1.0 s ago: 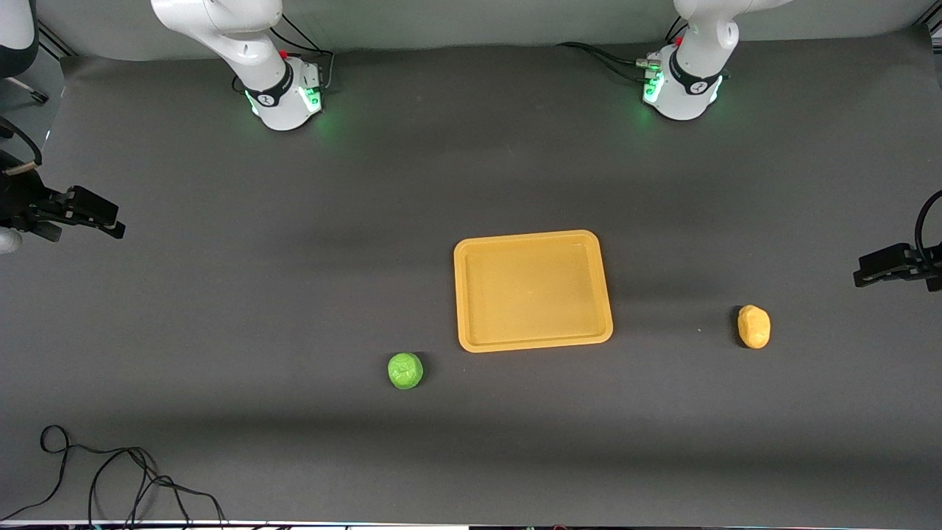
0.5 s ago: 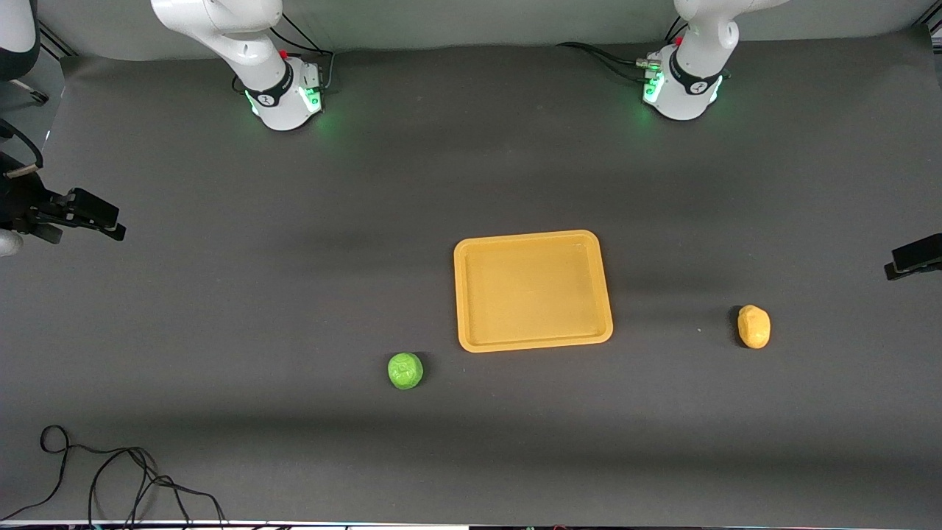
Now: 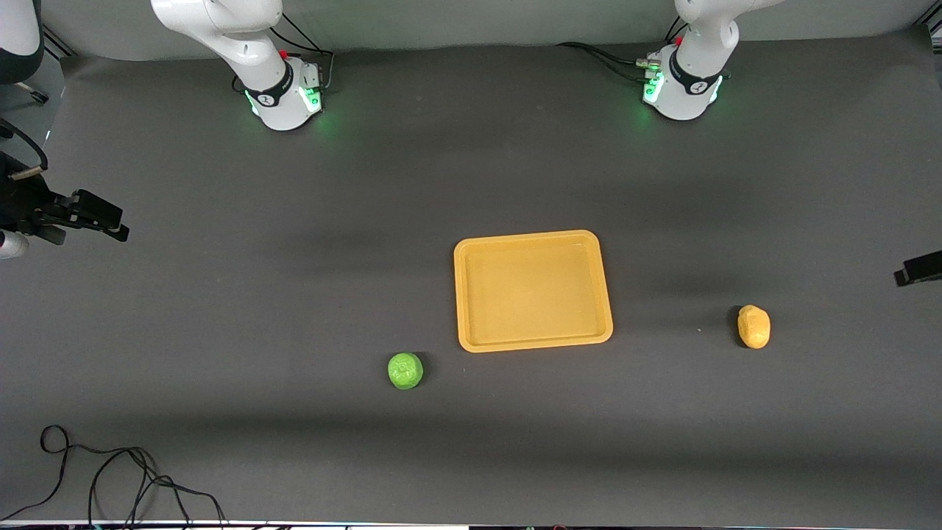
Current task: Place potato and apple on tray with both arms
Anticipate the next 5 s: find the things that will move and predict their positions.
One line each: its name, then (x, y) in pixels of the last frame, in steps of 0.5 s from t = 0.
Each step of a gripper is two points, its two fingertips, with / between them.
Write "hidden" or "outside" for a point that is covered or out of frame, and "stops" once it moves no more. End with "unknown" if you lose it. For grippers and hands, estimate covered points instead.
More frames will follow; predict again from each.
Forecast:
green apple: (405, 370) (405, 370) (405, 370) (405, 370) (405, 370) (405, 370) (405, 370) (405, 370) (379, 341) (348, 306) (414, 252)
yellow potato: (754, 325) (754, 325) (754, 325) (753, 324) (751, 320) (671, 309) (612, 301) (589, 294) stops
robot's left gripper: (899, 280)/outside (828, 308)/(881, 307) (761, 314)/(801, 317) (736, 318)/(768, 323) (746, 313)/(770, 318) (657, 306)/(684, 307) (583, 298)/(608, 298) (570, 290)/(598, 290) (582, 292)/(614, 290) (693, 298)/(741, 291) (783, 255)/(844, 254)
robot's right gripper: (66, 239)/(124, 236) (137, 262)/(195, 253) (285, 287)/(338, 281) (335, 316)/(386, 312) (360, 347)/(406, 342) (378, 363)/(420, 358) (384, 368)/(423, 364) (386, 374)/(413, 370) (364, 367)/(393, 363) (325, 305)/(359, 302) (391, 249)/(424, 248)

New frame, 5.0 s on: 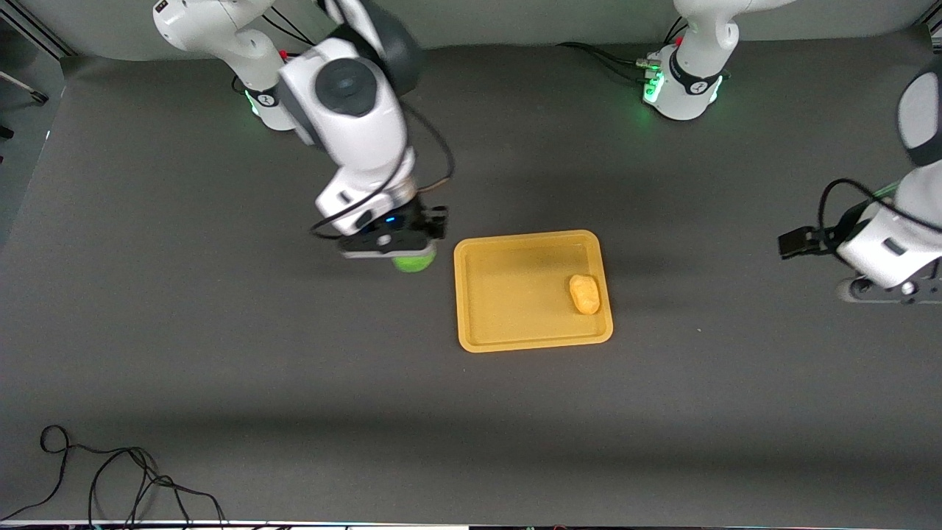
green apple: (414, 252) (496, 256) (508, 287) (512, 290) stops
robot's left gripper: (783, 255)/(844, 254) (803, 240)/(866, 240) (845, 239)/(910, 238) (826, 240)/(891, 241) (838, 235)/(903, 236) (827, 234)/(890, 238) (827, 226)/(892, 231) (835, 226)/(900, 232) stops
robot's right gripper: (391, 249)/(424, 248) (486, 249)/(517, 251) (493, 284)/(520, 286) (497, 287)/(523, 288) (501, 285)/(532, 287) (478, 262)/(524, 268) (325, 238)/(384, 240) (140, 227)/(202, 226) (59, 224)/(121, 222) (60, 224)/(121, 221) (68, 224)/(126, 220)

